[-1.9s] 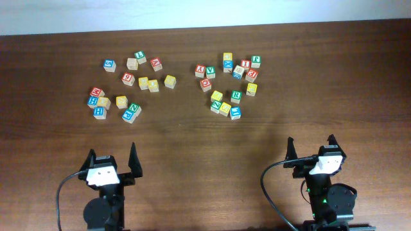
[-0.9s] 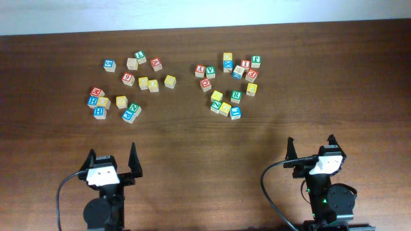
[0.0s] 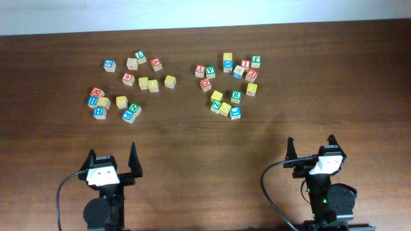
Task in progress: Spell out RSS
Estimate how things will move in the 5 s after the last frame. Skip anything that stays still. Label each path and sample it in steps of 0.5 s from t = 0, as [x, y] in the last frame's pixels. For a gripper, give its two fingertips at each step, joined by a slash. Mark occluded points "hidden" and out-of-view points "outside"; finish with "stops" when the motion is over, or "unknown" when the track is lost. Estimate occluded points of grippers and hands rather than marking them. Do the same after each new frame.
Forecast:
robot's left gripper: [95, 150]/[130, 145] [96, 150]/[131, 145] [136, 141]/[163, 161] [110, 127]/[143, 136] [143, 117]/[168, 121] [80, 141]/[112, 121] [61, 159]/[86, 132] stops
robot's right gripper: [289, 139]/[323, 137] [289, 139]/[323, 137] [289, 139]/[323, 137] [289, 139]/[323, 137] [289, 139]/[323, 137] [289, 139]/[323, 137] [289, 139]/[323, 137] [260, 161]/[278, 141] [289, 171]/[323, 133] [261, 89]/[282, 76] [221, 79]/[247, 82]

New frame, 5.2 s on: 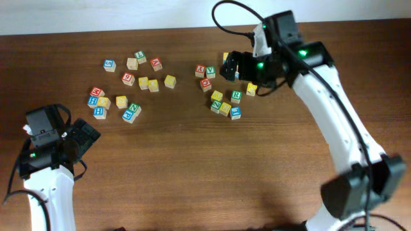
green R letter block: [236, 97] [236, 97] [236, 97] [236, 97] [236, 97] [223, 100] [201, 106] [179, 111] hidden hidden hidden
robot's right gripper: [220, 73]/[248, 79] [228, 84]/[249, 92] [226, 90]/[245, 96] [226, 95]/[243, 99] [229, 97]/[241, 99] [233, 98]/[237, 99] [235, 87]/[238, 87] [178, 110]/[183, 110] [164, 121]/[169, 120] [167, 125]/[173, 124] [165, 126]/[174, 126]

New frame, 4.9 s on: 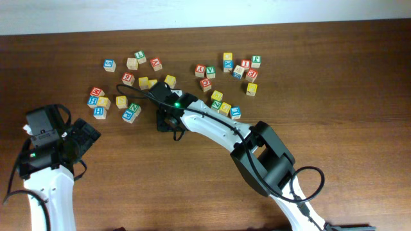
robot's left gripper: [64, 159]/[89, 133] [65, 159]/[89, 133] [65, 159]/[89, 133] [65, 159]/[89, 133] [64, 159]/[89, 132] [129, 120]/[150, 107] [140, 85]/[165, 81] [158, 74]/[184, 81] [165, 73]/[184, 80] [168, 80]/[180, 85] [171, 86]/[177, 88]
robot's right gripper: [165, 125]/[174, 125] [169, 110]/[182, 110] [176, 88]/[205, 92] [274, 75]/[300, 91] [301, 73]/[325, 93] stops

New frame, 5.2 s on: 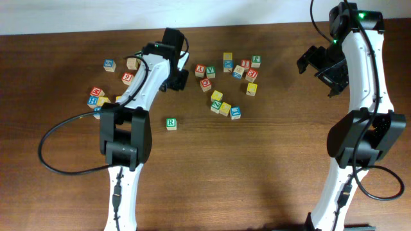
yellow S letter block: hidden hidden [182, 111] [176, 135] [173, 155] [173, 155] [173, 155] [173, 155] [175, 155] [176, 153] [180, 142]
robot's left gripper: [173, 84]/[178, 85] [181, 90]/[186, 90] [185, 115]/[191, 115] [184, 129]/[192, 129] [183, 125]/[191, 125] [145, 127]/[169, 124] [155, 155]/[175, 149] [169, 160]/[184, 154] [171, 155]/[180, 151] [168, 157]/[181, 153] [172, 158]/[180, 156]

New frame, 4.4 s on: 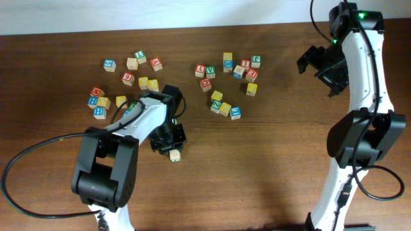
yellow S letter block: [175, 155] [179, 144] [184, 133] hidden hidden hidden hidden hidden hidden hidden hidden
robot's left gripper: [171, 155]/[179, 153] [169, 160]/[180, 157] [175, 150]/[182, 149] [208, 110]/[214, 110] [191, 84]/[196, 84] [175, 86]/[182, 85] [176, 89]/[191, 87] [170, 79]/[185, 77] [175, 87]/[187, 85] [178, 88]/[184, 87] [177, 90]/[183, 89]

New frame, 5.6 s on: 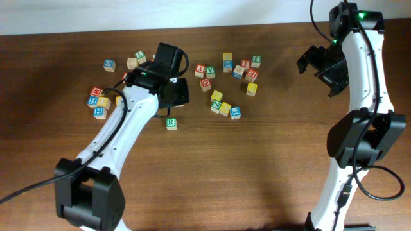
yellow S letter block: [179, 101] hidden hidden hidden hidden hidden hidden [182, 123] stops
robot's left gripper: [175, 97]/[180, 96] [189, 122]/[194, 121] [183, 125]/[188, 124] [183, 121]/[188, 120] [181, 122]/[186, 121] [179, 121]/[185, 120] [179, 123]/[187, 122] [171, 112]/[186, 110] [90, 105]/[109, 95] [100, 95]/[122, 92] [112, 98]/[129, 96]

